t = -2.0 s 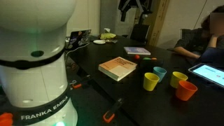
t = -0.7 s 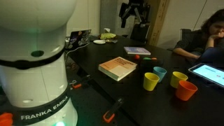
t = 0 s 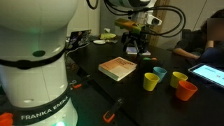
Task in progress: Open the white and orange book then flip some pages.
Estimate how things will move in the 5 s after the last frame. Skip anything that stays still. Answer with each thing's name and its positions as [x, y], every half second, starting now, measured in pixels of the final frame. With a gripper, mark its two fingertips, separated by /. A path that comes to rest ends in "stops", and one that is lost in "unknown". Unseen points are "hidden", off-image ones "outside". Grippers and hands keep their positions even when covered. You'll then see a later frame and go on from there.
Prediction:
white and orange book: [118, 68] [118, 68] [118, 68] [118, 68] [118, 68] [118, 68] [117, 68] [117, 68] [117, 67] [115, 63] [114, 61]
gripper: [137, 58]/[125, 52] [131, 69]/[121, 60] [127, 73]/[119, 64] [125, 77]/[117, 68] [124, 76]/[116, 67] [125, 74]/[118, 65] [125, 71]/[118, 62] [126, 66]/[119, 57] [122, 55]/[114, 47] [112, 44]/[104, 37] [102, 42]/[95, 34]

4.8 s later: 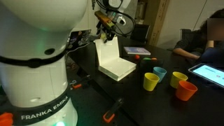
white and orange book: [114, 61] [113, 63] [113, 65] stops
gripper: [105, 43]/[98, 35] [103, 44]/[97, 36] [119, 59]/[110, 51] [124, 69]/[115, 61] [125, 77]/[116, 68] [122, 81]/[115, 71] [121, 79]/[114, 69] [120, 76]/[115, 66] [119, 74]/[115, 63] [113, 71]/[110, 60] [110, 67]/[107, 56]

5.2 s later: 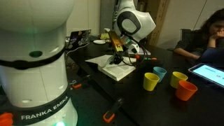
white and orange book: [113, 67] [113, 67] [113, 67] [113, 66] [113, 64] [113, 63] stops
gripper: [110, 64]/[107, 54] [113, 66]/[106, 57] [117, 64]/[108, 57] [117, 63]/[109, 57] [116, 57]/[112, 55] [115, 54]/[106, 49] [109, 50]/[101, 44] [103, 49]/[95, 41] [94, 50]/[86, 42] [87, 54]/[79, 47] [90, 55]/[81, 49]

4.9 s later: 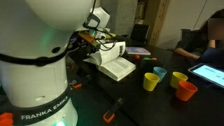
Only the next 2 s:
gripper: [89, 55]/[80, 48] [94, 55]/[85, 50] [101, 60]/[91, 57] [106, 61]/[96, 58] [105, 56]/[95, 52]

